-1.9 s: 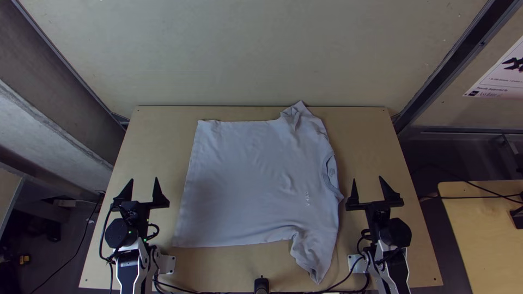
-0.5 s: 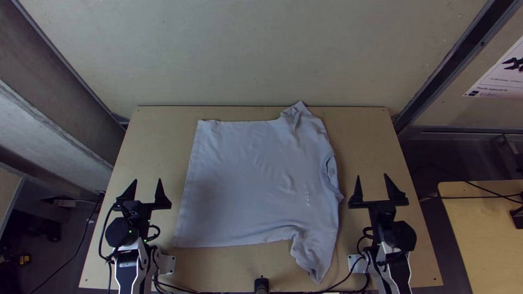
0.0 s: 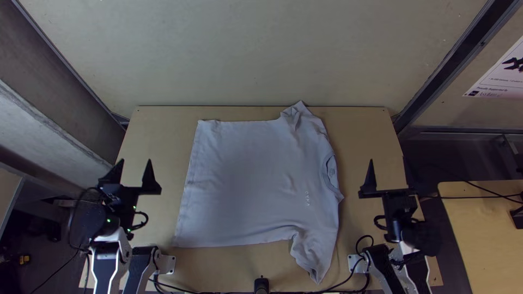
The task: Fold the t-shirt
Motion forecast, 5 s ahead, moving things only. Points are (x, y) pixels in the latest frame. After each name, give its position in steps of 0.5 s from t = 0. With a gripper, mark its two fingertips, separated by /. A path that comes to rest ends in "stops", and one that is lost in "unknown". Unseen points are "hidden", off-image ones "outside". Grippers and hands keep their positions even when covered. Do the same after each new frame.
robot's left gripper: (125, 157)/(154, 158) (112, 109)/(144, 110) (132, 84)/(161, 85) (155, 96)/(179, 95) (171, 109)/(192, 109) (180, 116)/(199, 115) (184, 120)/(203, 121) (191, 122)/(210, 123) stops
robot's right gripper: (369, 157)/(404, 153) (384, 104)/(424, 101) (380, 68)/(417, 65) (353, 86)/(381, 84) (327, 102)/(349, 102) (322, 103)/(343, 105) (321, 106)/(342, 109) (321, 107)/(341, 110) (313, 117)/(331, 119) (306, 120)/(324, 122) (308, 118)/(326, 120)

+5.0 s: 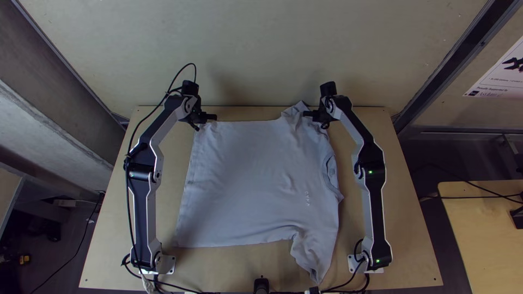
light grey t-shirt: (265, 185) (266, 185) (266, 186) (265, 191) (264, 196) stops
robot's left gripper: (190, 120)/(209, 121) (183, 123)/(202, 123) (180, 119)/(200, 119) (177, 127)/(198, 127) (173, 144)/(194, 143) (172, 157)/(193, 156) (173, 163)/(194, 163) (176, 170)/(196, 169) (160, 160)/(182, 158) (150, 190)/(174, 191) (156, 215)/(176, 227)
robot's right gripper: (308, 118)/(326, 120) (321, 113)/(339, 117) (323, 120)/(342, 123) (328, 127)/(349, 130) (329, 144)/(351, 146) (325, 162)/(347, 163) (322, 170)/(343, 171) (329, 169)/(350, 171) (345, 155)/(369, 159) (348, 156)/(374, 165) (325, 186)/(350, 191)

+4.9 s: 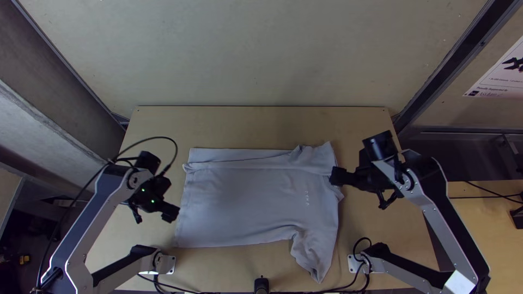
light grey t-shirt: (264, 198) (264, 198) (264, 198) (265, 198) (266, 198) (266, 197) (266, 197) (266, 189) (267, 180) (265, 174) (263, 171)
robot's left gripper: (154, 210)/(175, 220) (160, 228)/(176, 245) (166, 232)/(182, 248) (169, 230)/(184, 246) (170, 220)/(187, 235) (170, 220)/(188, 234) (169, 219)/(187, 232) (164, 206)/(184, 215) (163, 196)/(184, 204) (165, 177)/(186, 185) (169, 160)/(189, 166)
robot's right gripper: (327, 180)/(352, 184) (324, 201)/(348, 204) (323, 206)/(347, 209) (322, 219)/(346, 222) (322, 243)/(346, 243) (316, 248)/(339, 247) (315, 243)/(338, 240) (327, 220)/(349, 223) (329, 200)/(351, 204) (328, 176)/(349, 181) (324, 157)/(344, 162)

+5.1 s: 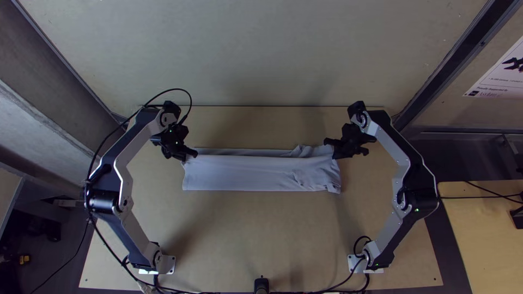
light grey t-shirt: (263, 170) (263, 169) (263, 169) (263, 169) (263, 169) (263, 169) (263, 169) (246, 168) (202, 165) (169, 163) (183, 161)
robot's left gripper: (171, 157)/(191, 163) (176, 156)/(195, 161) (168, 151)/(186, 151) (164, 158)/(175, 151) (173, 169)/(183, 162) (203, 166)/(214, 162) (213, 167)/(229, 167) (179, 163)/(198, 161) (126, 164)/(147, 162) (107, 145)/(132, 148) (142, 135)/(166, 144)
robot's right gripper: (323, 156)/(343, 161) (324, 150)/(343, 153) (348, 134)/(371, 136) (356, 126)/(382, 129) (358, 125)/(383, 129) (356, 125)/(381, 129) (357, 126)/(382, 131) (350, 132)/(374, 138) (338, 134)/(361, 140) (338, 140)/(361, 146) (349, 144)/(372, 152)

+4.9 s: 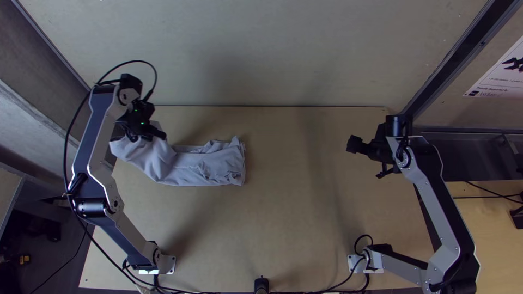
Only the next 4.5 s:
light grey t-shirt: (179, 160) (199, 163) (210, 164) stops
robot's left gripper: (135, 136)/(158, 144) (175, 136)/(197, 147) (205, 148)/(224, 158) (240, 154)/(260, 156) (221, 136)/(243, 139) (164, 107)/(190, 108) (104, 108)/(137, 108) (79, 142)/(116, 139) (103, 174)/(136, 171) (124, 177)/(152, 175)
robot's right gripper: (346, 143)/(369, 151) (350, 148)/(373, 155) (351, 151)/(374, 159) (340, 157)/(362, 163) (343, 145)/(366, 151) (366, 110)/(394, 114) (405, 90)/(442, 91) (425, 130)/(466, 130) (393, 165)/(428, 164) (366, 172)/(395, 172)

